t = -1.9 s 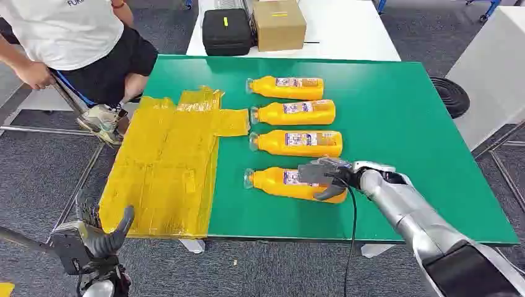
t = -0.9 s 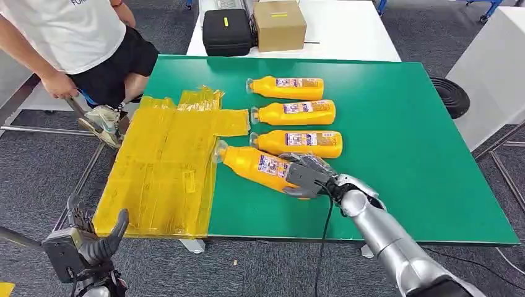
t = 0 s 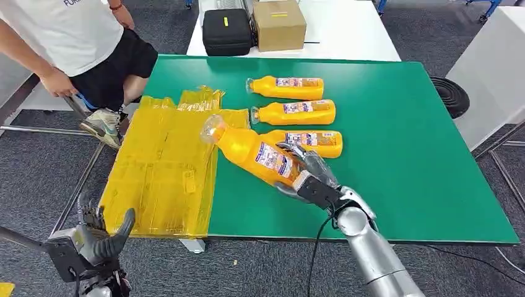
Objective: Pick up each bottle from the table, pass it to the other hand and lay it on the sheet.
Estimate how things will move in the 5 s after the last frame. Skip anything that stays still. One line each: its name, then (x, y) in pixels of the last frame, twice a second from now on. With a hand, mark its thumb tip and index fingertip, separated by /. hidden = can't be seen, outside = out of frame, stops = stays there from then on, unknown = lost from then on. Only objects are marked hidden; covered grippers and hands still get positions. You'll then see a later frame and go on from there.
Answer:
orange juice bottle: (254, 155) (220, 173) (213, 176) (214, 177) (214, 180) (208, 178) (203, 175) (173, 133) (169, 140) (161, 160) (153, 169)
left robot hand: (131, 210)/(83, 193) (203, 199)/(181, 162) (212, 192)/(216, 138) (217, 191)/(220, 141) (220, 190)/(220, 152) (216, 185)/(213, 149) (212, 180)/(207, 146) (184, 148)/(174, 112) (181, 159)/(189, 125) (175, 179)/(191, 151) (169, 187)/(184, 162)
right robot hand: (276, 184)/(278, 144) (241, 202)/(243, 160) (236, 208)/(236, 167) (236, 209)/(236, 168) (239, 210)/(238, 169) (246, 201)/(248, 155) (257, 190)/(258, 143) (272, 186)/(262, 142) (280, 187)/(265, 144) stops
human hand on the left: (79, 90)/(71, 96) (71, 89)/(63, 94) (69, 87)/(62, 92) (72, 87)/(64, 92) (72, 87)/(65, 93) (72, 86)/(65, 92) (71, 85)/(65, 90) (67, 83)/(61, 90) stops
human hand on the right: (128, 24)/(133, 30) outside outside outside outside outside outside (132, 8)/(138, 12) (124, 22)/(130, 27) (121, 29)/(128, 33) (122, 29)/(130, 33)

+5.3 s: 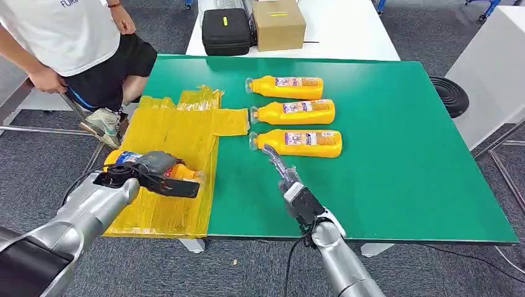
left robot hand: (167, 187)/(182, 162) (162, 194)/(187, 159) (165, 197)/(192, 162) (185, 175)/(206, 136) (192, 167)/(187, 119) (184, 174)/(162, 127) (185, 174)/(161, 128) (186, 174)/(160, 129) (186, 175)/(160, 131) (188, 174)/(162, 132) (189, 173)/(164, 131)
right robot hand: (280, 183)/(264, 146) (280, 185)/(265, 148) (284, 190)/(269, 154) (289, 192)/(276, 157) (297, 170)/(303, 133) (312, 149)/(316, 104) (316, 160)/(318, 117) (324, 157)/(326, 115) (331, 156)/(336, 116) (337, 162)/(343, 123) (344, 167)/(350, 127)
human hand on the left: (66, 86)/(61, 93) (67, 86)/(62, 93) (66, 86)/(60, 93) (67, 86)/(61, 93) (69, 87)/(63, 93) (69, 88)/(62, 94) (72, 85)/(65, 91) (69, 84)/(62, 91) (66, 84)/(60, 91) (72, 88)/(65, 94) (80, 94)/(73, 98)
human hand on the right: (122, 30)/(130, 34) (121, 30)/(129, 34) (121, 30)/(128, 34) (121, 29)/(129, 33) (121, 27)/(128, 32) (121, 28)/(128, 32) outside outside outside outside (131, 39)/(140, 42)

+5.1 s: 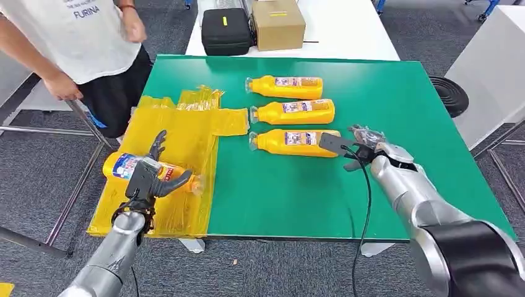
orange juice bottle: (298, 143) (298, 143) (298, 143) (298, 143) (298, 143) (298, 143) (295, 143) (292, 145) (288, 146) (282, 150) (275, 154)
left robot hand: (189, 172)/(165, 131) (193, 171)/(167, 132) (194, 171)/(168, 132) (196, 171)/(170, 132) (198, 172)/(172, 132) (199, 172)/(174, 133) (201, 171)/(176, 131) (203, 168)/(179, 129) (205, 165)/(182, 127) (207, 167)/(184, 129) (208, 170)/(186, 132)
right robot hand: (345, 167)/(351, 128) (338, 171)/(342, 130) (334, 172)/(338, 131) (329, 173)/(333, 131) (326, 174)/(330, 132) (323, 174)/(328, 132) (321, 175)/(324, 133) (320, 174)/(318, 135) (318, 174)/(313, 137) (314, 173)/(308, 137) (311, 172)/(303, 135)
human hand on the left: (82, 95)/(75, 99) (84, 110)/(76, 115) (81, 108)/(73, 113) stops
human hand on the right: (131, 39)/(140, 42) (137, 53)/(145, 57) (127, 49)/(134, 53) (118, 45)/(124, 49) (116, 46)/(122, 50) (117, 47)/(123, 51) (118, 48)/(124, 52) stops

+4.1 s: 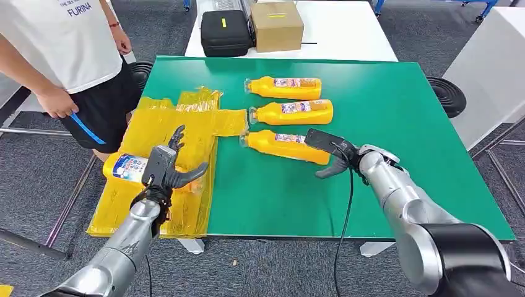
orange juice bottle: (287, 146) (281, 151) (274, 155) (267, 160) (267, 160) (267, 160) (267, 160) (267, 160) (270, 161) (281, 168) (284, 172)
left robot hand: (206, 165)/(183, 126) (207, 168)/(185, 129) (209, 170)/(186, 132) (210, 173)/(188, 135) (210, 173)/(188, 135) (209, 173)/(187, 134) (209, 173)/(187, 133) (211, 171)/(189, 132) stops
right robot hand: (317, 174)/(312, 138) (314, 173)/(307, 136) (310, 172)/(302, 135) (306, 171)/(298, 134) (308, 171)/(302, 132) (309, 171)/(305, 131) (312, 173)/(308, 132) (314, 175)/(310, 134) (313, 178)/(307, 136) (306, 181)/(297, 139) (302, 188)/(295, 149)
human hand on the left: (78, 109)/(70, 116) (79, 109)/(71, 115) (80, 109)/(72, 115) (80, 109)/(73, 115) (80, 110)/(72, 115) (79, 110)/(71, 116) (81, 111)/(73, 117) (115, 111)/(110, 119) (219, 109)/(228, 123) (229, 103)/(233, 115) (155, 90)/(159, 99)
human hand on the right: (121, 50)/(126, 54) (121, 49)/(127, 53) (122, 48)/(128, 53) (122, 48)/(129, 52) (121, 48)/(127, 52) (120, 48)/(126, 52) (119, 48)/(125, 53) (116, 47)/(122, 51) (109, 39)/(116, 43) outside (138, 53)/(143, 57)

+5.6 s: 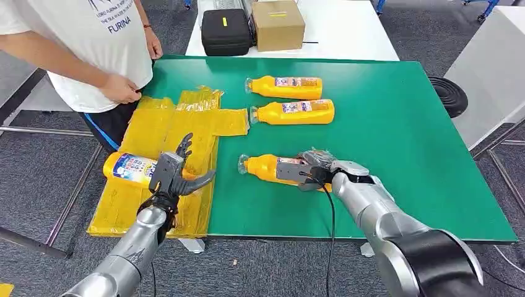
orange juice bottle: (153, 173) (153, 173) (163, 128) (171, 89) stops
orange juice bottle: (287, 171) (292, 129) (270, 134) (240, 156) (241, 151) (238, 151) (227, 156) (215, 155) (219, 156) (230, 159) (236, 156)
orange juice bottle: (294, 112) (294, 112) (294, 112) (294, 112) (294, 112) (294, 112) (294, 112) (294, 112) (294, 112) (297, 125) (304, 156)
left robot hand: (214, 172)/(191, 134) (197, 166)/(168, 134) (193, 165)/(168, 131) (203, 171)/(184, 128) (214, 192)/(201, 139) (223, 208)/(215, 154) (228, 199)/(212, 156) (230, 184)/(204, 148) (216, 175)/(196, 137) (202, 166)/(189, 122) (208, 174)/(194, 126)
right robot hand: (300, 187)/(299, 154) (305, 155)/(312, 120) (281, 162)/(293, 127) (250, 185)/(262, 147) (250, 180)/(262, 142) (247, 180)/(258, 142) (240, 186)/(248, 146) (231, 189)/(238, 147) (231, 190)/(240, 149) (238, 190)/(248, 152) (243, 188)/(254, 149)
human hand on the left: (138, 88)/(139, 98) (135, 117)/(134, 135) (143, 103)/(146, 122) (152, 75)/(161, 97) (144, 78)/(149, 94) (145, 77)/(151, 98) (141, 78)/(146, 99) (135, 85)/(136, 101) (198, 89)/(199, 100) (274, 113)/(273, 127) (269, 142)/(271, 155)

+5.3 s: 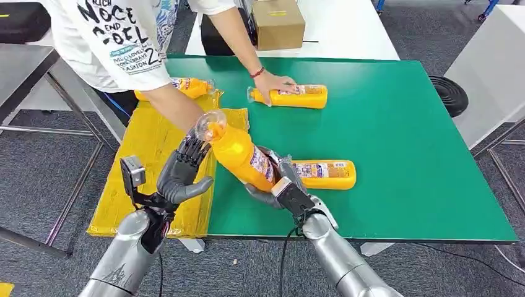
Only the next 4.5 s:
orange juice bottle: (240, 153) (236, 159) (228, 164) (228, 164) (229, 165) (231, 167) (217, 154) (185, 110) (177, 115) (172, 152)
orange juice bottle: (289, 96) (300, 135) (302, 139) (301, 143) (300, 144) stops
left robot hand: (211, 179)/(198, 129) (218, 182)/(212, 127) (229, 183)/(232, 127) (237, 180)/(238, 126) (240, 179)/(240, 138) (240, 182)/(241, 141) (231, 165)/(211, 134) (199, 128)/(179, 91) (188, 134)/(199, 96) (186, 175)/(205, 147)
right robot hand: (246, 186)/(258, 148) (245, 190)/(254, 151) (236, 196)/(247, 157) (235, 197)/(247, 159) (233, 198)/(250, 162) (231, 203)/(245, 150) (238, 201)/(245, 147) (270, 192)/(263, 136) (288, 189)/(283, 127) (282, 191)/(298, 123)
human hand on the left: (267, 160)/(271, 171) (269, 160)/(274, 172) (275, 161)/(280, 170) (269, 161)/(278, 168) (201, 107)/(210, 119) (221, 124)/(226, 139) (183, 73)/(180, 83) (270, 124)/(276, 140) (296, 151)/(301, 171) (242, 44)/(241, 57)
human hand on the right: (269, 105)/(297, 91) (276, 142)/(307, 131) (273, 149)/(308, 137) (270, 150)/(306, 141) (269, 150)/(304, 141) (272, 154)/(307, 144) (209, 76)/(227, 77) (177, 21)/(185, 25) outside (167, 16)/(172, 20)

